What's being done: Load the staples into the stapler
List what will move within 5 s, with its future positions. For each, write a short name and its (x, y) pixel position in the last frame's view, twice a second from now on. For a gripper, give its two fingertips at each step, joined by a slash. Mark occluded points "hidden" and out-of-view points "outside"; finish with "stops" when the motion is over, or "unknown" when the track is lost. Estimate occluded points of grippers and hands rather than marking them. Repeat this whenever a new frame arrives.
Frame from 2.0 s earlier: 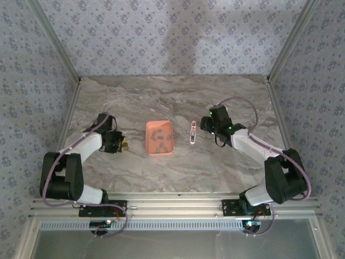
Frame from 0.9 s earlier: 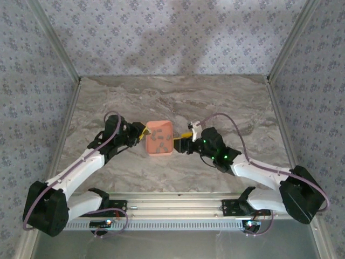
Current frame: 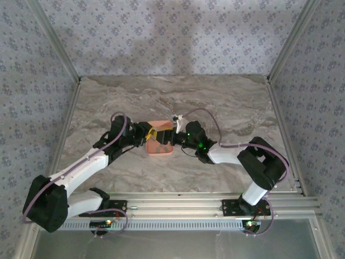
beige mini stapler: (155, 131) (157, 130) (160, 129) (163, 128) (167, 127) (171, 127) (180, 125) (184, 129) (182, 134) (178, 140) (174, 143)
robot's left gripper: (151, 131)/(152, 127) (153, 130)/(154, 126) (155, 130)/(156, 125) (154, 135)/(157, 123) (151, 139)/(156, 123) (148, 138)/(156, 124) (148, 128)/(158, 126) (150, 127)/(159, 138) (157, 134)/(162, 148) (164, 139)/(167, 154) (169, 141)/(170, 150)
robot's right gripper: (155, 133)/(161, 131) (154, 133)/(159, 132) (155, 132)/(158, 131) (158, 135)/(160, 134) (162, 135)/(165, 134) (172, 133)/(174, 132) (182, 131)/(185, 129) (186, 135)/(188, 132) (185, 142)/(186, 138) (181, 146)/(181, 141) (178, 148)/(177, 144)

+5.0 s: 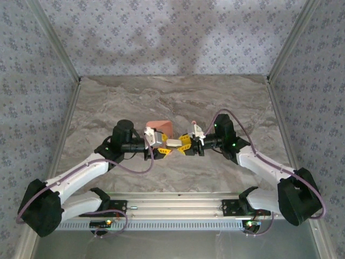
robot's right gripper: (178, 148)/(177, 144) (177, 148)/(177, 144) (177, 148)/(177, 144) (177, 148)/(177, 144) (177, 148)/(177, 144) (178, 149)/(178, 140) (179, 148)/(181, 138) (180, 148)/(182, 138) (180, 148)/(183, 138) (182, 148)/(185, 136) (181, 147)/(185, 135)

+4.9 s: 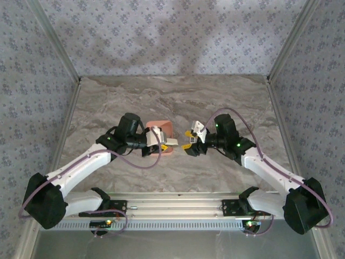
robot's right gripper: (182, 147)/(185, 135) (177, 147)/(180, 135) (175, 147)/(177, 135) (173, 147)/(175, 135) (168, 149)/(169, 138) (168, 146)/(168, 141) (175, 144)/(176, 139) (183, 143)/(184, 139) (188, 145)/(189, 140) (190, 147)/(193, 141) (188, 150)/(192, 141)

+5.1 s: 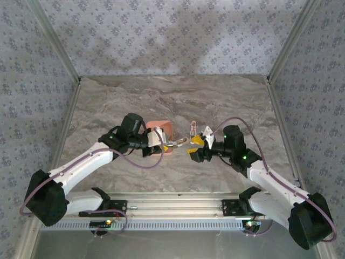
beige mini stapler: (176, 143) (176, 143) (176, 142) (179, 142) (184, 142) (192, 140) (201, 134) (208, 136) (205, 135) stops
robot's left gripper: (166, 143)/(167, 147) (166, 143)/(167, 147) (166, 142)/(167, 147) (166, 142)/(166, 146) (164, 133)/(168, 147) (160, 125)/(168, 138) (148, 123)/(160, 131) stops
robot's right gripper: (187, 151)/(191, 141) (182, 139)/(189, 135) (180, 138)/(185, 139) (182, 140)/(184, 141) (189, 139)/(191, 139) (201, 135)/(202, 135) (205, 126)/(206, 125) (211, 131)/(211, 130) (206, 131)/(206, 129) stops

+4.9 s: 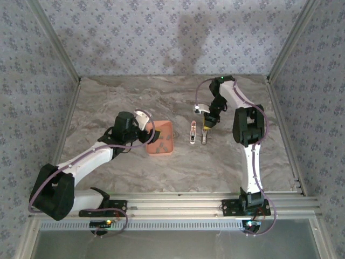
robot's left gripper: (147, 123)/(159, 131) (147, 123)/(159, 131) (145, 126)/(157, 133) (146, 132)/(158, 140) (148, 140)/(160, 148) (152, 144)/(164, 151) (157, 146)/(168, 153) (161, 146)/(172, 154) (164, 147)/(174, 155) (165, 152)/(175, 159) (169, 156)/(178, 164)
robot's right gripper: (205, 128)/(205, 127) (206, 128)/(206, 125) (205, 124)/(206, 118) (204, 118)/(207, 109) (197, 117)/(204, 110) (194, 127)/(202, 124) (194, 132)/(202, 129) (195, 134)/(203, 131) stops

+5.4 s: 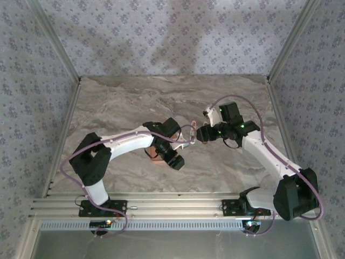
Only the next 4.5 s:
robot's left gripper: (172, 160)/(180, 167) (173, 152)/(182, 160) (148, 133)/(161, 138) (128, 136)/(143, 134) (125, 140)/(139, 135) (124, 140)/(138, 135) (123, 143)/(137, 137) (122, 143)/(136, 137) (119, 144)/(133, 137) (119, 144)/(132, 137)
robot's right gripper: (196, 134)/(204, 131) (194, 136)/(202, 133) (189, 135)/(197, 131) (182, 135)/(190, 131) (178, 137)/(186, 132) (174, 140)/(182, 135) (169, 137)/(178, 133) (164, 138)/(172, 135) (162, 149)/(168, 143) (164, 148)/(168, 141)

